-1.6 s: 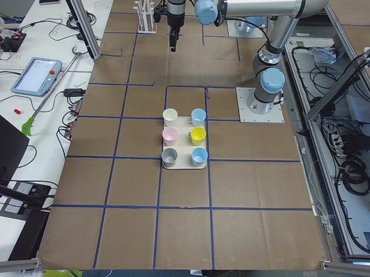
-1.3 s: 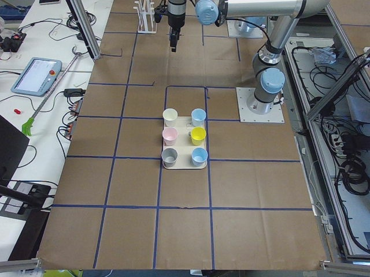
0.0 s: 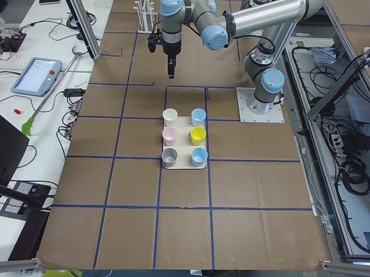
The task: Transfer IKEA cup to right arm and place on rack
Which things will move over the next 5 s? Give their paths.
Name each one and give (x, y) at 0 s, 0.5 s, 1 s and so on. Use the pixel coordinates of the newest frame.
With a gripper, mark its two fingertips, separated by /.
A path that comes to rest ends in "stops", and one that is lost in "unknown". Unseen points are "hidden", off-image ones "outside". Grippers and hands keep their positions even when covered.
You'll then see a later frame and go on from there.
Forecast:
cream plastic cup: (170, 117) (170, 117) (170, 117) (170, 117) (171, 117) (171, 118) (170, 116) (169, 115) (168, 113) (167, 103) (165, 91)
robot's left gripper: (172, 76)/(173, 63) (170, 92)/(172, 78) (167, 106)/(168, 92) (171, 113)/(173, 100) (175, 116)/(176, 103) (175, 119)/(175, 106) (173, 118)/(174, 106) (173, 114)/(173, 111) (170, 110)/(170, 109) (169, 98)/(169, 98) (167, 84)/(167, 84)

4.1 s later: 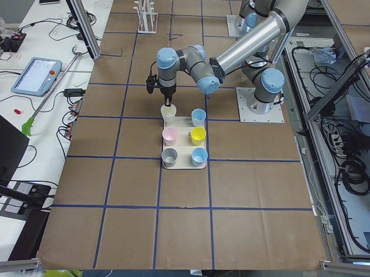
cream plastic cup: (168, 113) (167, 101) (162, 88) (148, 69) (133, 48) (133, 30) (142, 24) (153, 19) (160, 15) (161, 14) (163, 13)
robot's left gripper: (170, 108)/(170, 108) (169, 96)/(169, 95) (165, 83)/(165, 82) (152, 66)/(152, 65) (136, 43)/(136, 42) (139, 28)/(139, 28) (156, 22)/(157, 22) (165, 16)/(166, 16) (168, 15)/(169, 15) stops
robot's right gripper: outside outside outside outside outside outside outside/(169, 1) outside/(170, 5) outside/(171, 8) outside/(173, 11) outside/(171, 13)

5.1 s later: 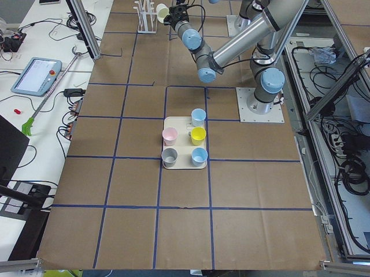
cream plastic cup: (163, 13) (163, 13) (163, 13) (163, 13) (163, 13) (163, 13) (163, 13) (157, 8) (150, 2) hidden hidden
robot's left gripper: (170, 14)/(171, 14) (170, 14)/(171, 13) (170, 14)/(171, 14) (170, 13)/(171, 13) (170, 13)/(171, 13) (168, 14)/(171, 13) (163, 16)/(177, 12) (154, 26)/(169, 20) (147, 38)/(160, 29) (144, 53)/(153, 43) (150, 67)/(154, 53)
robot's right gripper: outside/(171, 13) (159, 2)/(167, 16) (157, 5)/(165, 19) (156, 7)/(165, 20) (156, 9)/(163, 19) (156, 9)/(162, 18) (156, 9)/(162, 18) (153, 5)/(159, 15) outside/(148, 2) outside outside

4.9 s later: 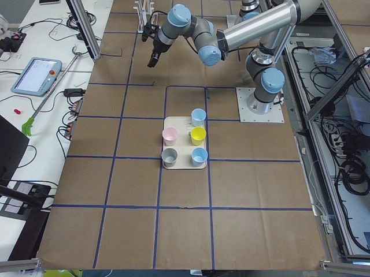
cream plastic cup: hidden hidden hidden (132, 3) (134, 7) (135, 11) stops
robot's left gripper: (148, 66)/(153, 53) (161, 61)/(162, 48) (173, 53)/(171, 41) (177, 53)/(176, 41) (177, 65)/(177, 53) (184, 86)/(184, 73) (192, 98)/(192, 85) (195, 105)/(195, 91) (196, 110)/(196, 97) (196, 114)/(196, 101) (198, 115)/(198, 102)
robot's right gripper: outside outside outside (129, 3)/outside (131, 4)/outside outside outside outside outside outside outside

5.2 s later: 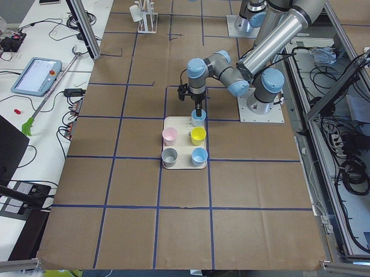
light blue plastic cup: (198, 118) (198, 118) (199, 118) (186, 105) (169, 88) (151, 71) (146, 54) (146, 37) (148, 21) (154, 17) (158, 14)
robot's left gripper: (199, 116)/(199, 103) (200, 116)/(200, 107) (200, 113)/(200, 112) (195, 108)/(195, 107) (188, 91)/(188, 91) (162, 73)/(162, 73) (142, 40)/(142, 40) (144, 23)/(144, 22) (154, 21)/(155, 21) (164, 16)/(165, 16) (168, 13)/(168, 13)
robot's right gripper: outside outside outside outside outside outside/(157, 1) outside/(158, 2) outside/(158, 2) outside/(158, 3) outside/(159, 5) outside/(162, 10)

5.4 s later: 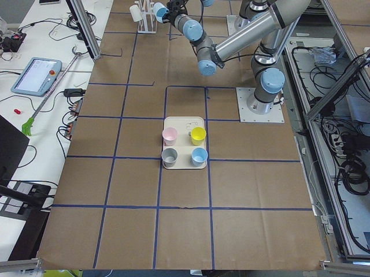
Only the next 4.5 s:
robot's right gripper: outside/(163, 12) outside/(165, 14) (158, 2)/(166, 16) (155, 1)/(164, 15) (154, 2)/(162, 16) (154, 2)/(162, 17) (155, 5)/(163, 19) stops

